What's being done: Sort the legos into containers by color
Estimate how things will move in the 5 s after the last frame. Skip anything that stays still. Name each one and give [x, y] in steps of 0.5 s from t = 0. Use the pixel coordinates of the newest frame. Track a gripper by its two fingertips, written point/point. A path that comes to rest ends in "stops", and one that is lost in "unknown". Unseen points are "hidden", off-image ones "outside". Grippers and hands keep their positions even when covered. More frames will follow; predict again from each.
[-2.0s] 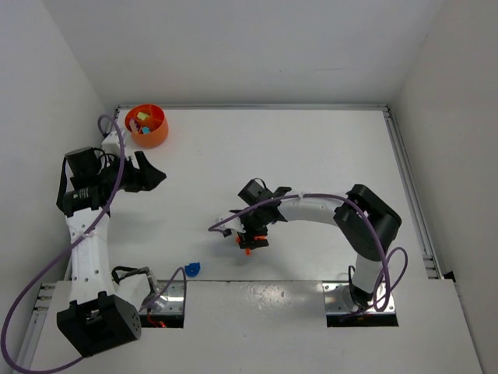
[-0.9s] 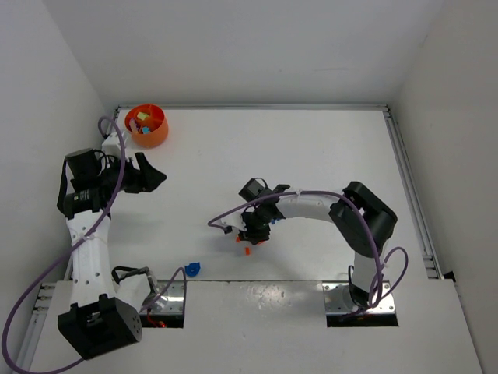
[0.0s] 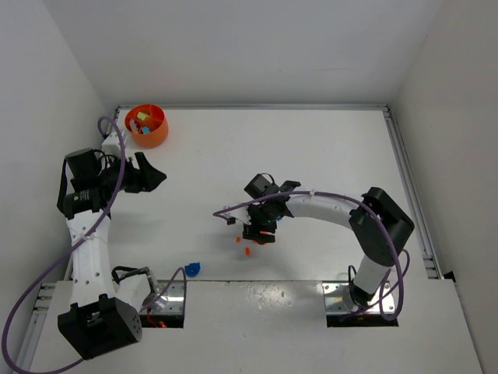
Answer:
large orange lego piece: [262, 238] [262, 238] [260, 238] [256, 236] [253, 237] [249, 235] [235, 225] [226, 217] [222, 213] [218, 209] [216, 208]
robot's left gripper: [148, 174]/[165, 175] [149, 174]/[165, 174] [149, 175]/[165, 175] [149, 175]/[166, 176] [149, 175]/[166, 176] [150, 176]/[167, 177] [169, 185]/[180, 189] [166, 186]/[175, 206] [190, 207]/[190, 225] [202, 196]/[202, 215] [210, 193]/[209, 210]
robot's right gripper: [260, 242]/[259, 225] [265, 245]/[264, 228] [262, 242]/[263, 225] [259, 243]/[261, 223] [256, 241]/[257, 230] [256, 242]/[257, 231] [231, 223]/[233, 213] [228, 224]/[230, 217] [222, 215]/[222, 212] [218, 211]/[217, 210] [215, 209]/[214, 208]

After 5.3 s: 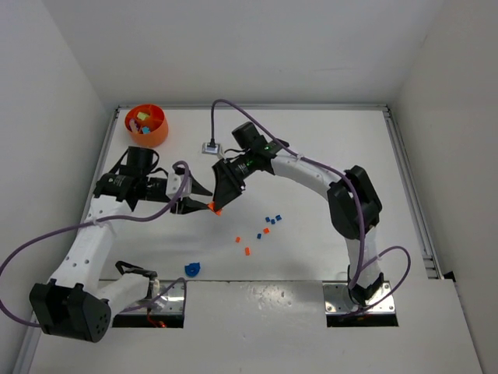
large orange lego piece: [215, 208] [216, 207] [213, 199] [175, 154] [126, 100] [123, 99] hidden hidden hidden hidden hidden
robot's left gripper: [213, 195]/[212, 207] [215, 201]/[215, 201] [213, 196]/[213, 196] [165, 148]/[165, 148] [112, 97]/[112, 97] [114, 100]/[114, 100] [120, 105]/[120, 105] [132, 108]/[132, 108] [124, 108]/[136, 106] [87, 68]/[104, 67] [139, 151]/[155, 153]
robot's right gripper: [214, 209]/[212, 209] [216, 206]/[214, 207] [242, 182]/[240, 182] [247, 181]/[253, 176] [250, 182]/[256, 175] [250, 182]/[256, 176] [251, 187]/[257, 182] [251, 188]/[257, 183] [252, 188]/[258, 183] [263, 203]/[267, 196] [280, 244]/[281, 231]

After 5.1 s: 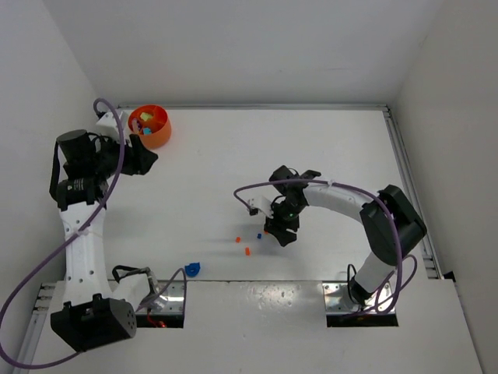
small square orange lego: [266, 231] hidden hidden hidden hidden [220, 185] [209, 183] [201, 185] [197, 185] stops
robot's left gripper: [141, 151]/[157, 155] [153, 160]/[167, 162] [152, 160]/[165, 161] [152, 160]/[165, 161] [155, 166]/[167, 166] [171, 181]/[178, 179] [183, 181]/[188, 177] [192, 184]/[197, 180] [192, 182]/[196, 179] stops
robot's right gripper: [281, 245]/[282, 231] [274, 238]/[269, 222] [269, 235]/[264, 223] [267, 234]/[264, 228] [263, 234]/[262, 231] [220, 186]/[220, 183] [209, 186]/[210, 183] [200, 183]/[200, 180] [198, 187]/[198, 183] stops

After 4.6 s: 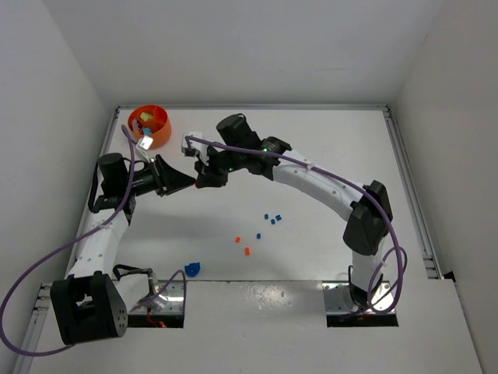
small square orange lego: [196, 184] [196, 184] [196, 183] [179, 160] [145, 122] [129, 108] [137, 109] hidden hidden hidden hidden
robot's left gripper: [193, 181]/[196, 179] [195, 181]/[196, 180] [196, 180]/[197, 180] [185, 165]/[185, 165] [130, 104]/[130, 104] [126, 109]/[126, 109] [134, 106]/[135, 106] [134, 108]/[142, 105] [108, 73]/[119, 71] [111, 129]/[132, 129] [127, 149]/[145, 148]
robot's right gripper: [197, 184]/[197, 181] [196, 186]/[196, 182] [196, 186]/[197, 182] [211, 190]/[214, 176] [230, 195]/[233, 181] [238, 198]/[241, 186] [239, 203]/[242, 193] [240, 201]/[243, 191] [252, 210]/[255, 201] [257, 246]/[257, 234] [249, 244]/[243, 233]

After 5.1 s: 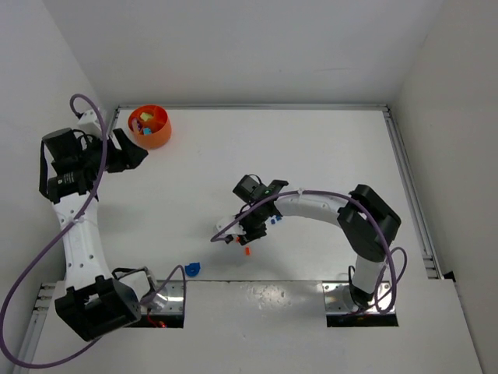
small square orange lego: [238, 239] hidden hidden hidden hidden [218, 202] [209, 196] [197, 192] stops
robot's left gripper: [129, 153]/[146, 151] [134, 155]/[150, 153] [135, 157]/[149, 154] [135, 157]/[149, 154] [139, 161]/[151, 157] [158, 180]/[165, 177] [179, 193]/[183, 192] [187, 191]/[189, 186] [191, 191]/[192, 187] [194, 190]/[195, 188] [195, 188]/[195, 188]
robot's right gripper: [248, 241]/[241, 232] [243, 239]/[236, 232] [242, 243]/[235, 236] [240, 242]/[233, 237] [240, 241]/[238, 240] [230, 222]/[230, 220] [208, 188]/[209, 186] [196, 192]/[196, 189] stops

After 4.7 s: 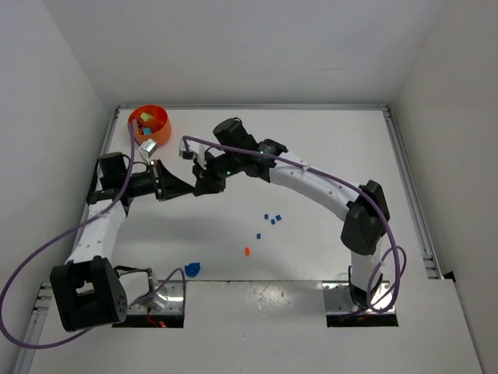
small square orange lego: [194, 192] [191, 185] [171, 150] [133, 103] [132, 108] [133, 111] hidden hidden hidden hidden hidden
robot's left gripper: [195, 188]/[195, 188] [193, 187]/[193, 187] [166, 139]/[166, 139] [128, 95]/[128, 95] [130, 106]/[130, 106] [132, 111]/[135, 109] [129, 102]/[133, 99] [118, 104]/[133, 104] [111, 134]/[130, 131] [115, 141]/[132, 136] [115, 144]/[133, 139]
robot's right gripper: [194, 193]/[194, 191] [194, 197]/[195, 185] [223, 201]/[225, 184] [239, 217]/[243, 194] [243, 214]/[250, 193] [243, 212]/[250, 193] [253, 217]/[259, 198] [252, 244]/[251, 231] [250, 249]/[257, 242] [246, 247]/[254, 242] [236, 250]/[243, 246]

